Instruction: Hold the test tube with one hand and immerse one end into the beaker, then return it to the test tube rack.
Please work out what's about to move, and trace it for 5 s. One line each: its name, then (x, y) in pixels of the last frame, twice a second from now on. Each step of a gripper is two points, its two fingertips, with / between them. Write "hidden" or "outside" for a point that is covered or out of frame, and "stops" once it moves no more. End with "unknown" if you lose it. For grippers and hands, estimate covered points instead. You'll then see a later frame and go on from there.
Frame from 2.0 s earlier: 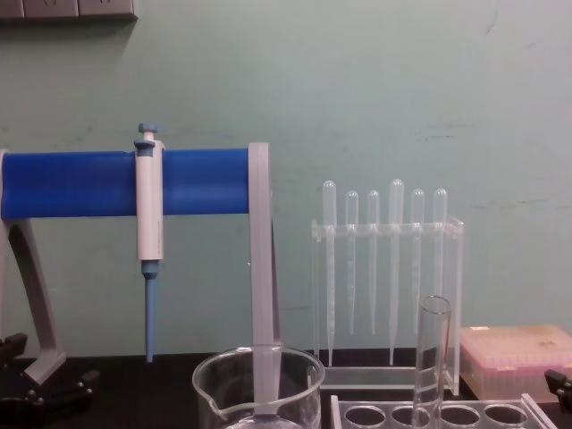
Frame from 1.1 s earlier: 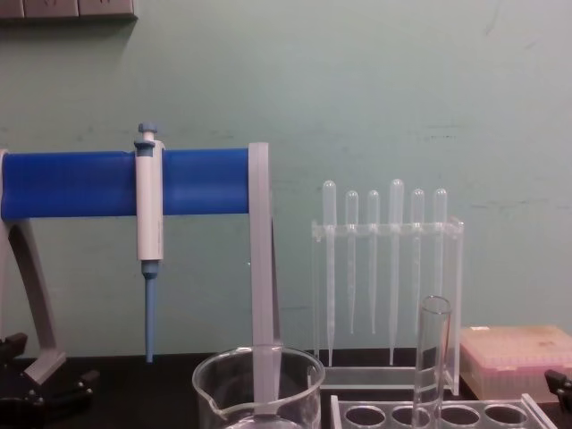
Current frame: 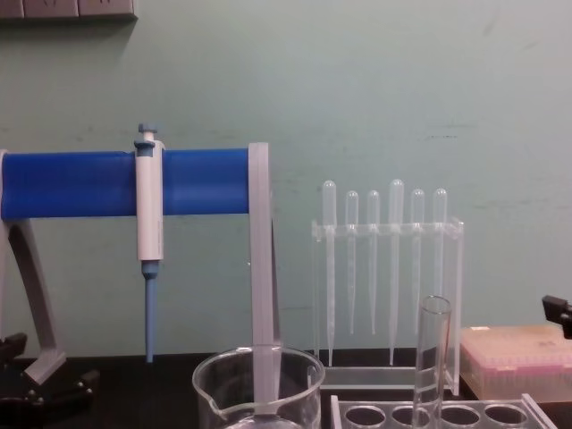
glass test tube: (427, 402) (427, 402) (427, 402) (427, 402) (427, 402) (427, 402) (427, 401) (427, 400) (429, 389) (426, 308) (433, 248)
right gripper: (548, 306)/(570, 282) (558, 361)/(570, 315) (546, 360)/(570, 310) (491, 377)/(515, 319) (435, 395)/(458, 328) (404, 401)/(423, 335) (409, 387)/(422, 342) (415, 373)/(421, 349) (417, 358)/(424, 335) (409, 263)/(414, 249) (418, 187)/(422, 179)

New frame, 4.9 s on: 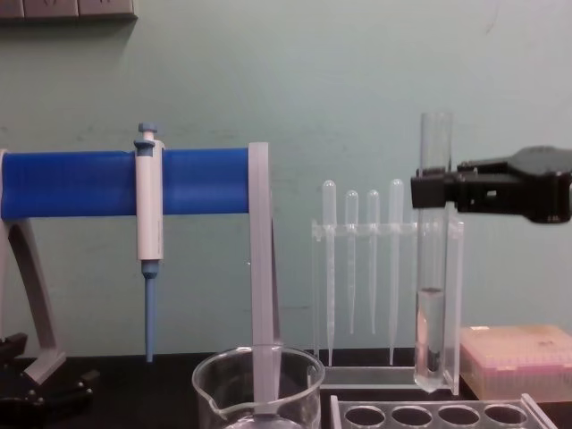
glass test tube: (433, 252) (437, 233) (439, 225) stops
right gripper: (416, 191)/(421, 182) (424, 170)/(427, 164) (426, 162)/(430, 156) stops

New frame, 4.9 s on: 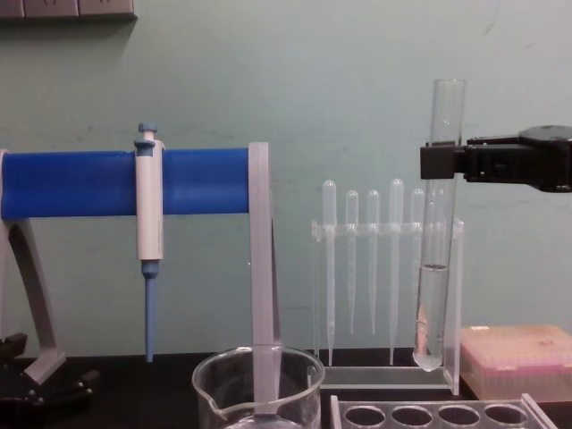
glass test tube: (439, 225) (439, 225) (439, 225) (431, 221) (387, 206) (305, 212) (291, 267) (276, 321) (273, 363) (282, 374) (282, 373)
right gripper: (426, 162)/(430, 156) (426, 162)/(430, 156) (426, 162)/(430, 156) (419, 158)/(423, 153) (375, 146)/(381, 140) (292, 153)/(299, 147) (275, 215)/(284, 204) (258, 276)/(269, 260) (253, 324)/(264, 305) (263, 338)/(273, 318) (263, 336)/(273, 316)

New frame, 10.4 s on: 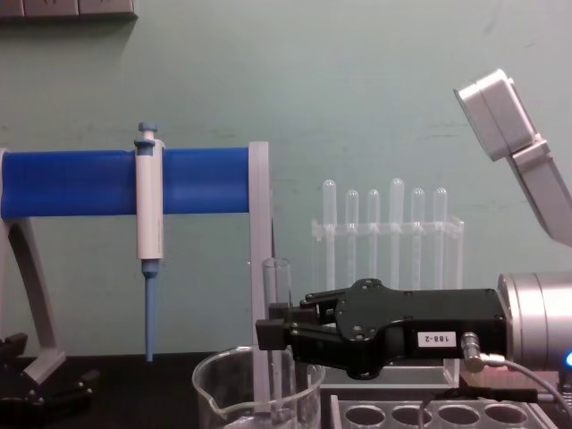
glass test tube: (282, 371) (277, 341) (272, 310) (282, 229) (345, 175) (426, 202) (451, 262) (451, 309) (443, 353) (440, 380) (440, 396)
right gripper: (262, 334)/(273, 315) (259, 298)/(269, 281) (256, 262)/(266, 247) (269, 175)/(280, 166) (338, 117)/(345, 109) (421, 143)/(426, 131) (444, 209)/(450, 195) (444, 262)/(449, 244) (434, 314)/(439, 292) (433, 348)/(437, 325) (429, 361)/(437, 323)

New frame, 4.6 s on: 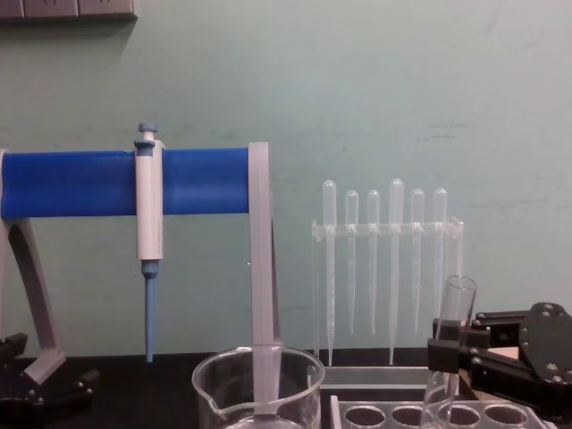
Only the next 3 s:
glass test tube: (440, 386) (441, 400) stops
right gripper: (433, 355)/(438, 332) (427, 364)/(437, 320) (483, 318)/(505, 282) (538, 273)/(570, 245) (537, 303)/(570, 280) stops

